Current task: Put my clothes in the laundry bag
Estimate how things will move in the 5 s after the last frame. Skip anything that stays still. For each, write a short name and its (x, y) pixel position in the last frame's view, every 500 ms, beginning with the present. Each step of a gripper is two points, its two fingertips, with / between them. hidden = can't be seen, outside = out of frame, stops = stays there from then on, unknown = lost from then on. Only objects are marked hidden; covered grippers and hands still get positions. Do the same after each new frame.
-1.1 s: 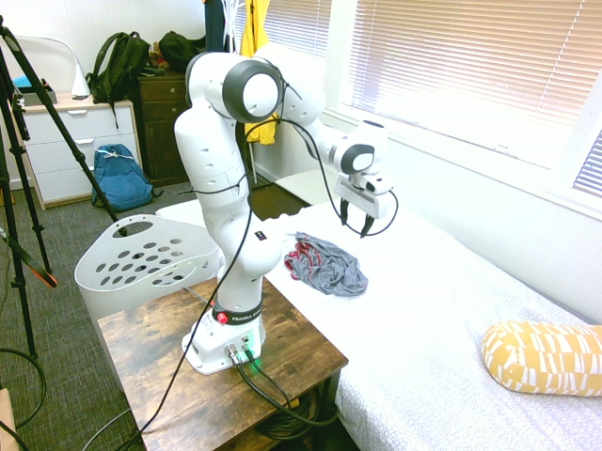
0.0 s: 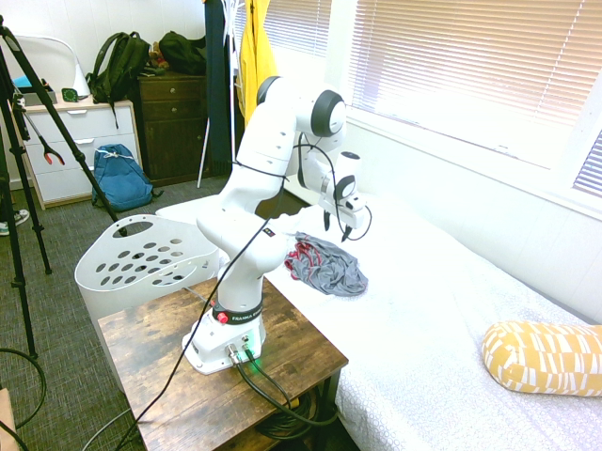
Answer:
gray garment with red trim: (325, 266) (325, 266) (325, 266) (325, 266) (325, 267) (325, 267) (327, 267) (324, 249) (309, 207) (283, 189) (218, 192)
gripper: (344, 240)/(330, 229) (320, 264)/(307, 253) (308, 276)/(295, 264) (309, 278)/(295, 267) (306, 279)/(297, 272) (302, 275)/(299, 273) (308, 268)/(308, 268) (318, 225)/(317, 225) (312, 158)/(311, 158) (276, 113)/(275, 113) (210, 126)/(209, 125)

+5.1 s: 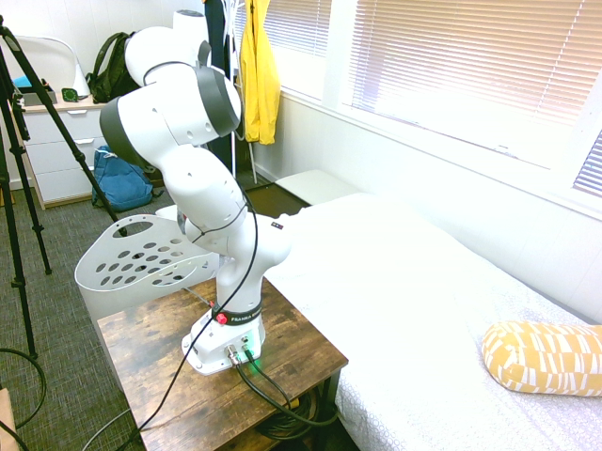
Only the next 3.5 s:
gray garment with red trim: (209, 193) (178, 210) (163, 232) (160, 250) (171, 263) (184, 269) hidden hidden
gripper: (203, 129)/(202, 129) (161, 151)/(160, 151) (135, 186)/(134, 186) (138, 225)/(138, 225) (139, 236)/(138, 236) (147, 234)/(137, 233) (177, 214)/(159, 213) (258, 203)/(237, 200)

